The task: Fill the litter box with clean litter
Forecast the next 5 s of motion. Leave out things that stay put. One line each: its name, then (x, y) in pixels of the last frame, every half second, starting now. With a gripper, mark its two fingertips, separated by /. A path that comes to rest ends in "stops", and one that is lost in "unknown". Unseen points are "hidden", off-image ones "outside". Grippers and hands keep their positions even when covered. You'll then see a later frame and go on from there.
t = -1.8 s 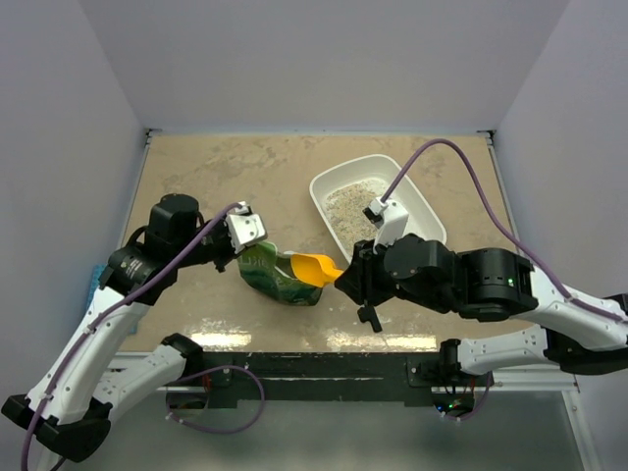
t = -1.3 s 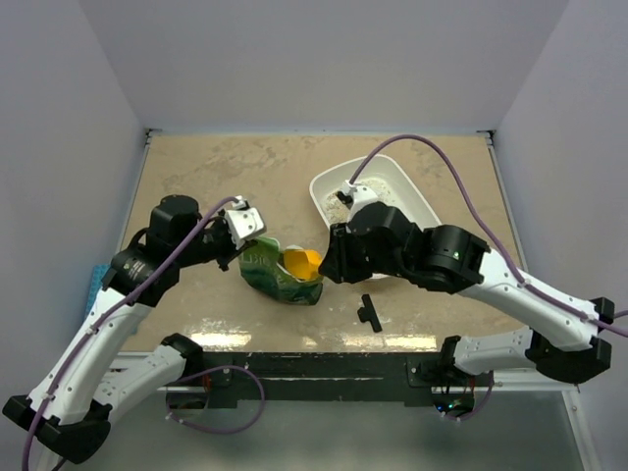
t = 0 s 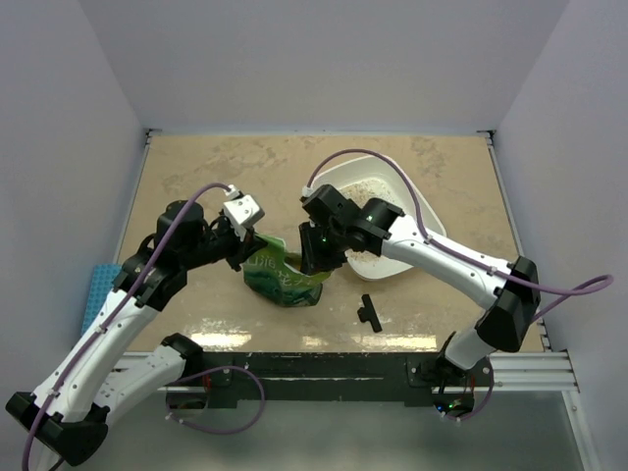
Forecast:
yellow plastic scoop: (298, 269) (289, 272) (289, 275) (295, 277) (305, 281) (310, 282) (314, 284) (320, 285) (330, 287) (333, 291) (339, 294)
green litter bag: (284, 272) (272, 277) (269, 278) (270, 280) (272, 284) stops
robot's left gripper: (266, 241)/(266, 241) (267, 249)/(267, 249) (264, 249)/(264, 249) (253, 247)/(253, 247) (255, 256)/(255, 256) (260, 255)/(260, 255) (266, 258)/(266, 258) (273, 262)/(273, 262) stops
robot's right gripper: (305, 272)/(313, 271) (292, 280)/(298, 279) (300, 280)/(304, 279) (315, 279)/(318, 278) (329, 288)/(331, 287) (330, 284)/(333, 284) (336, 285)/(339, 286) (348, 289)/(351, 290) (359, 296)/(362, 297) (362, 301)/(363, 304) (368, 305)/(369, 308)

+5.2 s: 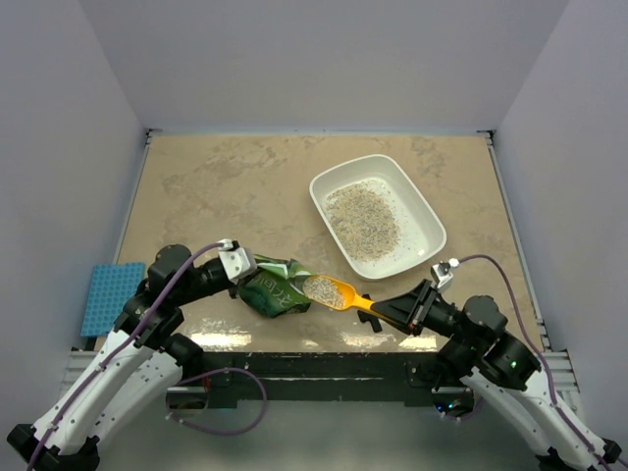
yellow plastic scoop: (341, 295) (354, 286) (376, 253) (383, 251) (388, 244) (390, 213) (400, 201) (350, 212) (340, 247) (329, 269) (319, 274)
robot's right gripper: (371, 306)/(372, 310) (382, 301)/(383, 304) (402, 274)/(402, 278) (407, 260)/(408, 265) (393, 260)/(398, 265) (378, 222)/(386, 224) (392, 210)/(401, 209) (377, 205)/(385, 204) (363, 258)/(370, 255) (360, 275)/(366, 272) (340, 271)/(347, 270)

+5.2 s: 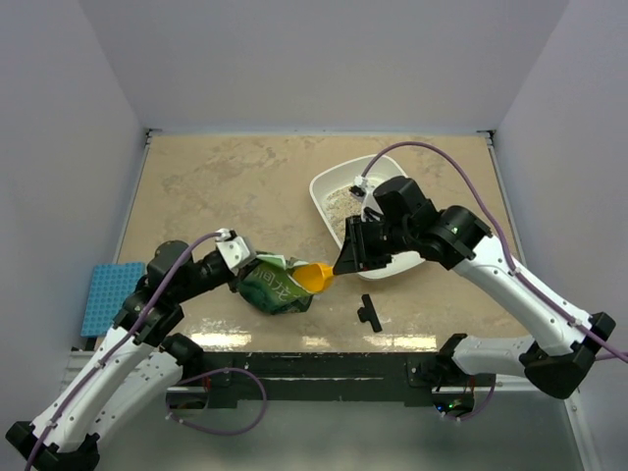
yellow plastic scoop: (316, 276) (310, 276) (303, 282) (302, 290) (310, 295) (322, 295) (326, 296) (328, 295) (327, 291) (332, 292) (339, 297)
robot's left gripper: (268, 256)/(268, 256) (271, 256)/(271, 256) (271, 257)/(271, 257) (273, 266)/(273, 266) (270, 264)/(270, 264) (273, 261)/(273, 261) (275, 264)/(275, 264) (276, 263)/(276, 263) (276, 262)/(276, 262) (288, 269)/(288, 269) (289, 266)/(289, 266)
robot's right gripper: (337, 269)/(344, 268) (323, 270)/(330, 269) (305, 281)/(311, 281) (310, 297)/(313, 298) (325, 304)/(326, 305) (344, 305)/(344, 307) (350, 307)/(350, 310) (351, 305)/(352, 307) (346, 296)/(347, 299) (355, 300)/(357, 302) (369, 312)/(370, 314)

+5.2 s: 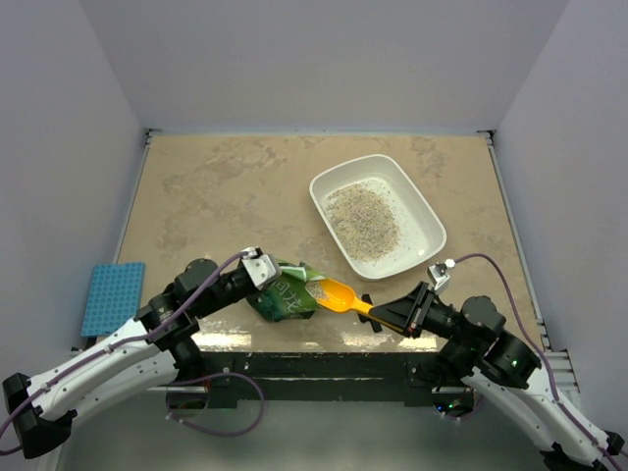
yellow plastic scoop: (342, 299) (337, 298) (346, 300) (365, 286) (379, 265) (391, 243) hidden hidden (357, 207) (323, 242) (315, 256)
green litter bag: (283, 290) (282, 290) (282, 289) (285, 284) (283, 284) (280, 286) (276, 280) (270, 270) stops
robot's left gripper: (288, 265)/(288, 265) (283, 267)/(283, 267) (281, 264)/(281, 264) (269, 246)/(269, 246) (261, 249)/(261, 249) (254, 254)/(254, 254) (251, 253)/(251, 253) (238, 235)/(238, 235) (245, 240)/(245, 240) (254, 241)/(254, 241) (254, 245)/(254, 245)
robot's right gripper: (369, 312)/(371, 315) (362, 309)/(364, 312) (374, 314)/(375, 316) (394, 307)/(394, 310) (405, 264)/(406, 269) (394, 260)/(399, 265) (384, 235)/(391, 238) (388, 222)/(396, 223) (370, 211)/(378, 209) (351, 248)/(357, 244) (336, 255)/(342, 252)

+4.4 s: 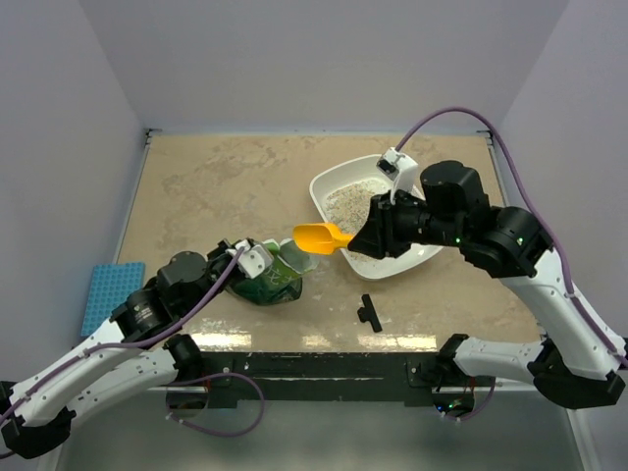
yellow plastic scoop: (325, 238) (317, 255) (308, 262) (300, 263) (296, 270) (293, 282) (295, 293) (301, 297) (311, 294) (318, 298) (324, 300)
green litter bag: (270, 272) (268, 274) (273, 277) (273, 277) (271, 279) (268, 282) (267, 285) (266, 284) (267, 283) (269, 285) (274, 288)
robot's left gripper: (254, 241)/(254, 241) (252, 244)/(252, 244) (264, 246)/(264, 246) (261, 247)/(261, 247) (258, 248)/(258, 248) (262, 260)/(262, 260) (265, 270)/(265, 270) (258, 265)/(258, 265) (254, 260)/(254, 260) (257, 264)/(257, 264) (264, 266)/(264, 266)
robot's right gripper: (352, 244)/(358, 240) (339, 254)/(346, 250) (318, 259)/(325, 257) (299, 259)/(306, 257) (289, 278)/(296, 276) (290, 293)/(294, 292) (291, 301)/(293, 301) (306, 305)/(306, 306) (320, 305)/(321, 304) (335, 309)/(336, 309) (343, 311)/(343, 312)

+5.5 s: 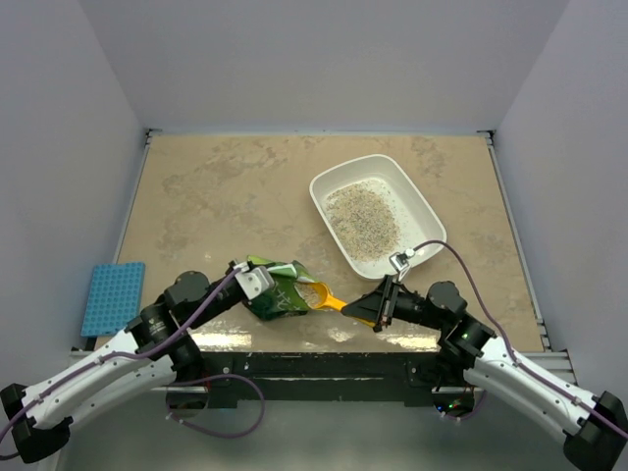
yellow plastic scoop: (325, 299) (330, 302) (340, 306) (345, 309) (350, 302) (362, 276) (380, 232) (392, 229) (392, 211) hidden hidden
robot's left gripper: (275, 264)/(275, 264) (288, 273)/(288, 273) (287, 271)/(287, 271) (284, 269)/(284, 269) (271, 256)/(271, 256) (259, 249)/(259, 249) (258, 252)/(258, 252) (256, 254)/(256, 254) (253, 254)/(253, 254) (249, 255)/(249, 255) (246, 254)/(246, 254)
robot's right gripper: (342, 311)/(343, 312) (347, 315)/(348, 317) (360, 320)/(362, 321) (366, 323)/(368, 325) (374, 319)/(375, 322) (383, 299)/(383, 302) (389, 247)/(389, 251) (392, 254)/(395, 259) (383, 224)/(390, 227) (378, 228)/(386, 227) (397, 207)/(405, 208)

